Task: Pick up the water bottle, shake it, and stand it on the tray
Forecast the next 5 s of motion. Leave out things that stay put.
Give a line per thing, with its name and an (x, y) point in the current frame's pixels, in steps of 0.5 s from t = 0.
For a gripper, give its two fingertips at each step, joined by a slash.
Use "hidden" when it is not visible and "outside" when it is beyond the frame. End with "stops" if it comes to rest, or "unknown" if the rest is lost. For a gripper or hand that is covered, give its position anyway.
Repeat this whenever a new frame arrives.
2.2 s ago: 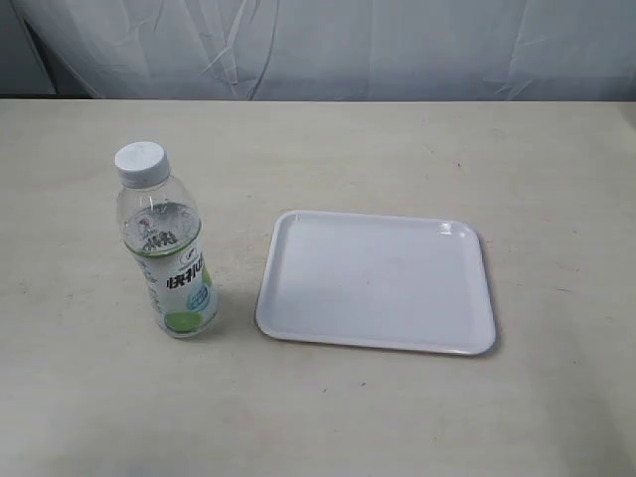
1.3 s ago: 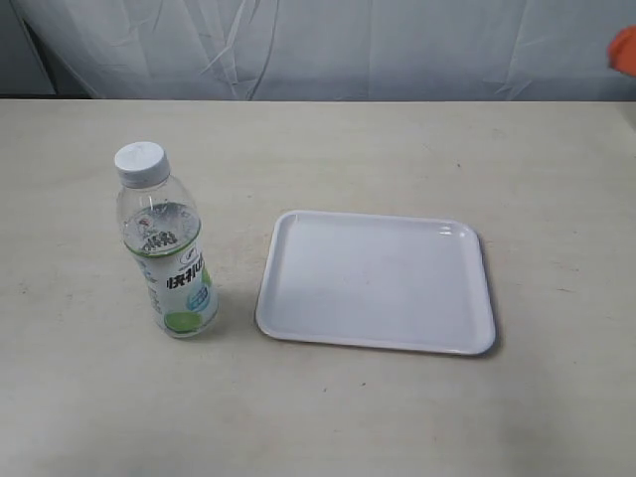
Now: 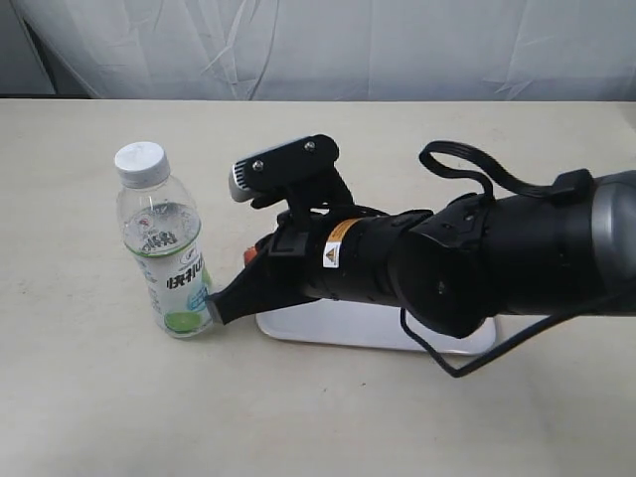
clear water bottle with white cap: (167, 242) (167, 242) (167, 242) (165, 241) (163, 239) (155, 239) (179, 215) (338, 169) (455, 143) (449, 153) (443, 163)
robot's right gripper: (251, 258)/(251, 258) (202, 275)/(214, 266) (141, 311)/(231, 245) (99, 288)/(189, 226) (87, 269)/(180, 217) (110, 258)/(167, 229) (114, 269)/(172, 229) (305, 194)/(359, 164) (364, 179)/(419, 154) (434, 98)/(499, 87) (397, 183)/(455, 165)

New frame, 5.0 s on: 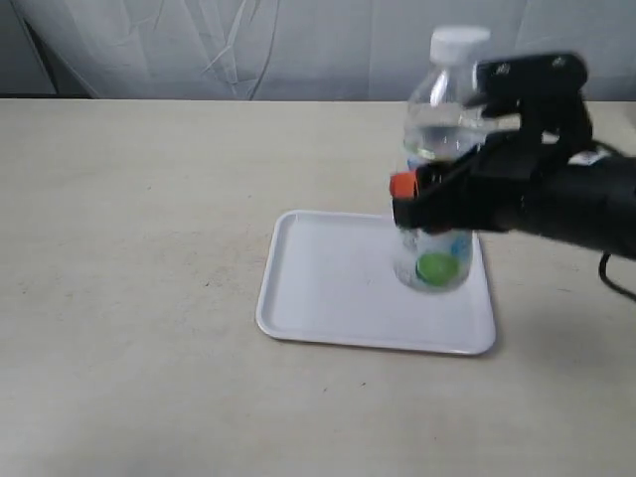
clear water bottle with white cap: (443, 163) (453, 53) (402, 121) (453, 111) (399, 97) (414, 111) (431, 125) (441, 147) (375, 189) (365, 199) (365, 201)
robot's right gripper: (397, 183)/(455, 165) (375, 229)/(427, 207) (358, 126)/(417, 106) (404, 117)/(463, 111) (357, 108)/(415, 88) (393, 2)/outside (397, 21)/(463, 5) (413, 152)/(471, 134) (336, 202)/(382, 179) (327, 217)/(370, 193) (330, 261)/(400, 230)

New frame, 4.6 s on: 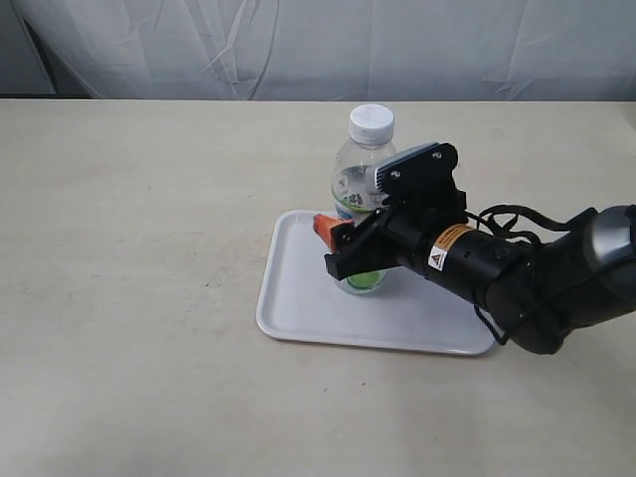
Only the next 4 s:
robot's right gripper: (320, 223)/(379, 193) (339, 273)/(409, 241) (426, 288)/(431, 286) (502, 339)/(505, 338) (519, 355)/(522, 354) outside outside stops

